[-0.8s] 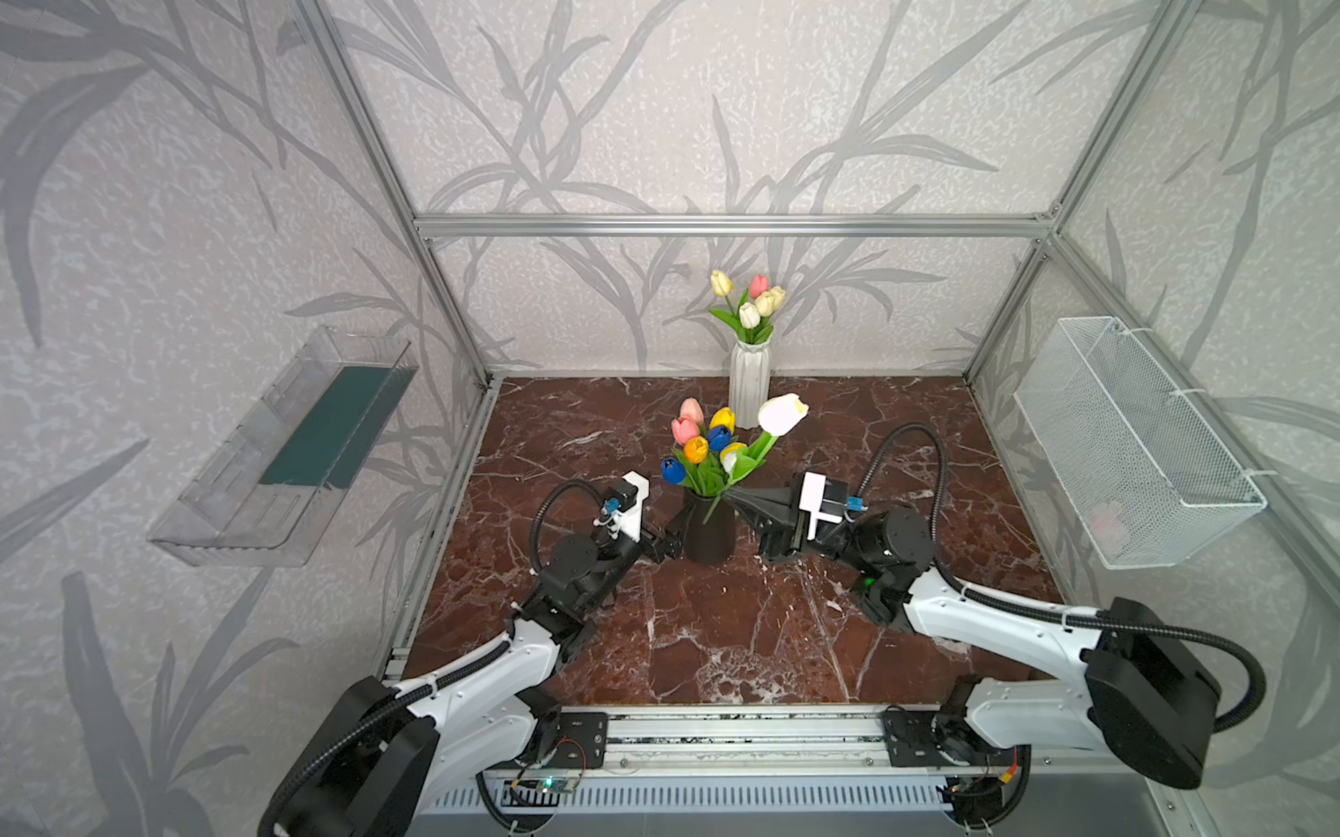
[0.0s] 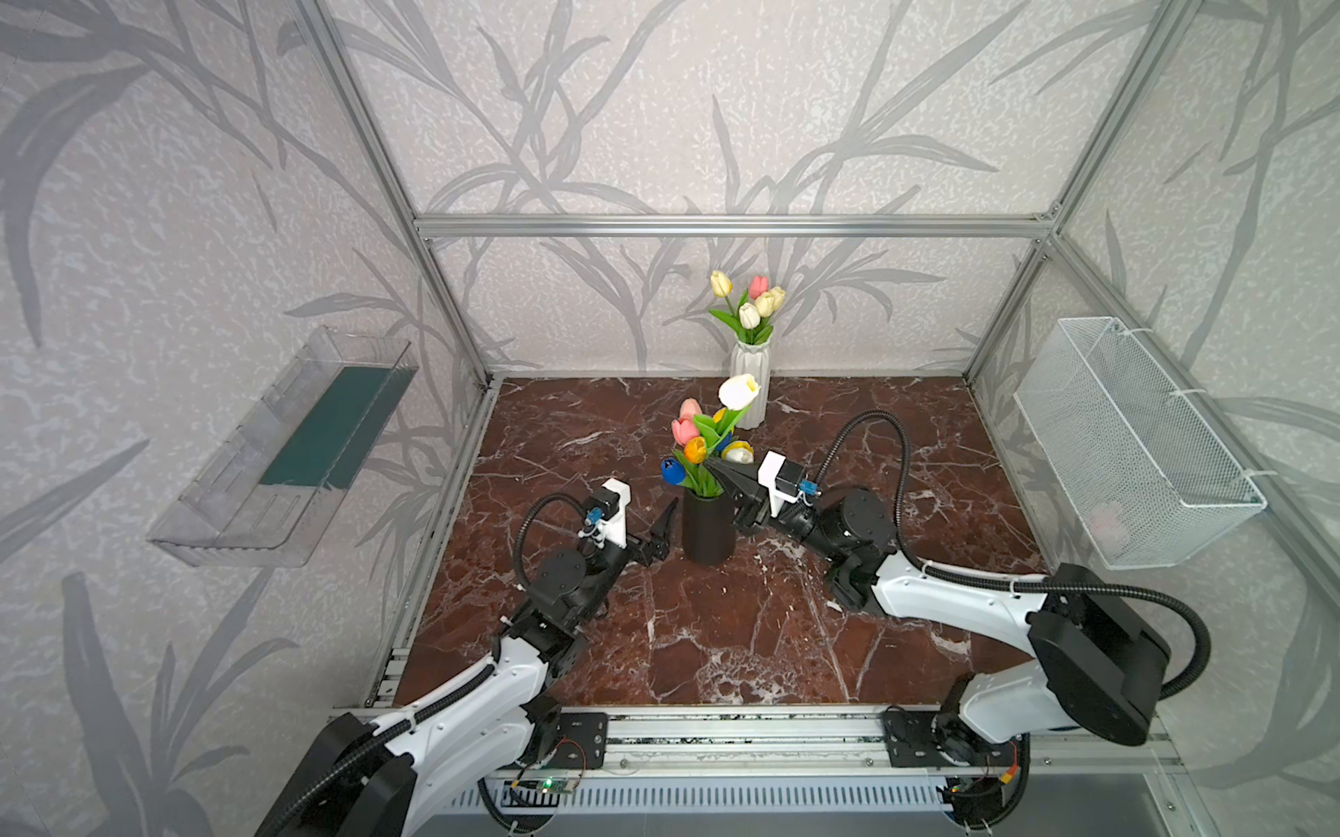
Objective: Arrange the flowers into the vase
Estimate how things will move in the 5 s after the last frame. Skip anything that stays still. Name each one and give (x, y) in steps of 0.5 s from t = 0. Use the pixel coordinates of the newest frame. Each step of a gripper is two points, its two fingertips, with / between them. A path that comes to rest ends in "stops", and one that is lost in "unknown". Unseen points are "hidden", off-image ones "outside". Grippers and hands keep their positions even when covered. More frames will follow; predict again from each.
white tulip: (722, 433) (727, 458) (731, 482) (733, 496) (728, 496) (728, 497) (729, 498) (732, 492) (737, 483) (732, 493) (729, 497)
robot's left gripper: (631, 478)/(676, 499) (632, 479)/(677, 500) (636, 481)/(679, 503) (640, 484)/(683, 506) (644, 485)/(686, 508) (647, 486)/(689, 510) (647, 486)/(689, 510) (647, 486)/(691, 512) (682, 470)/(723, 499) (699, 472)/(737, 505) (704, 475)/(736, 502)
robot's right gripper: (707, 461)/(707, 461) (701, 465)/(701, 465) (706, 493)/(706, 493) (705, 504)/(711, 494) (718, 493)/(722, 488) (717, 533)/(743, 497) (700, 528)/(729, 488) (689, 526)/(719, 485) (725, 542)/(757, 495) (733, 539)/(767, 493) (741, 543)/(776, 496)

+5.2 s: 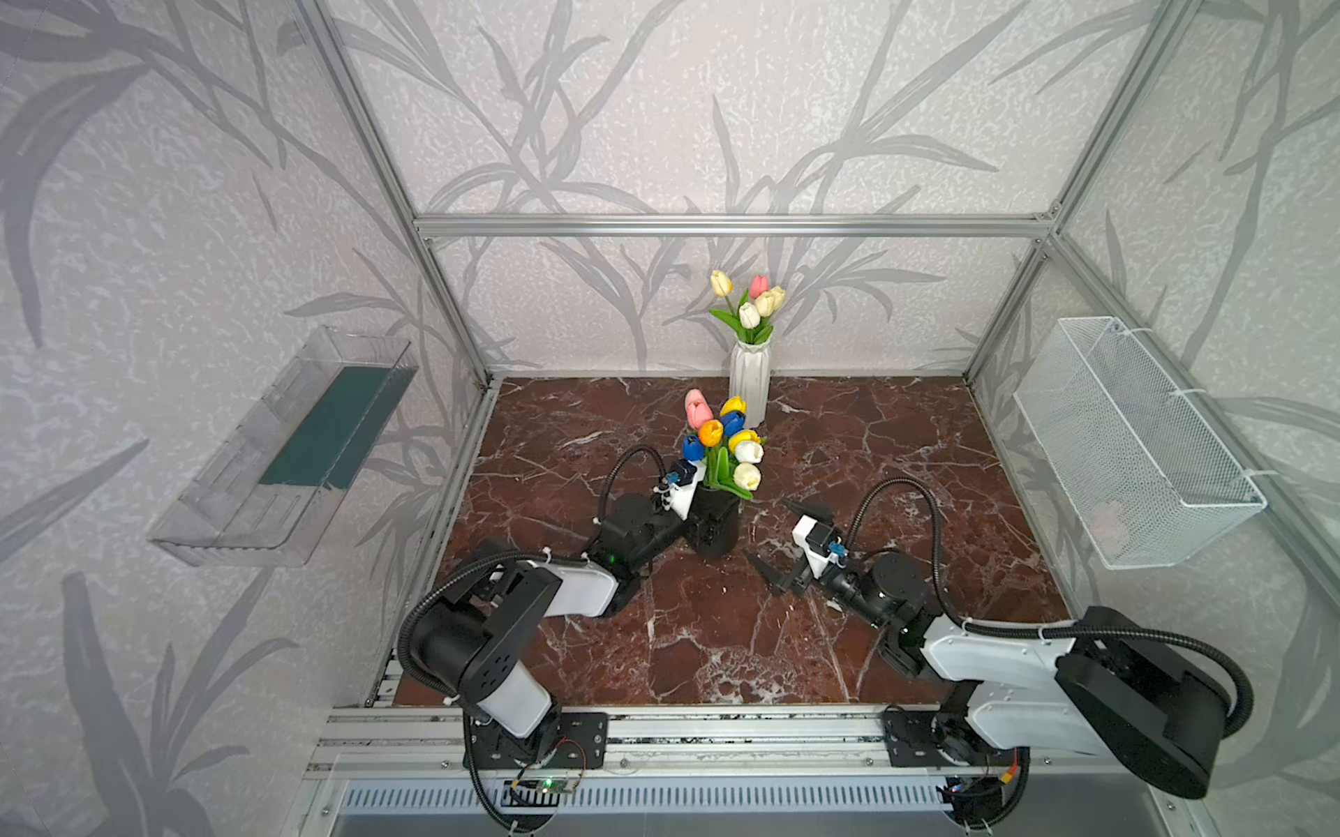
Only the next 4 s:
white tulip: (731, 494) (712, 425) (693, 357) stops
black vase with tulips: (716, 511) (699, 452) (682, 393) stops
robot's left gripper: (705, 471)/(736, 498) (667, 396)/(699, 412) (666, 351)/(696, 364) (667, 343)/(703, 361) (649, 371)/(687, 389) (569, 448)/(625, 450) (503, 526)/(556, 512) (532, 495)/(583, 490) (524, 482)/(575, 475)
robot's right gripper: (746, 548)/(781, 501) (759, 553)/(797, 508) (766, 548)/(806, 503) (766, 549)/(807, 504) (772, 542)/(814, 501) (837, 490)/(895, 480) (860, 497)/(913, 489) (859, 485)/(909, 479) (864, 486)/(914, 483)

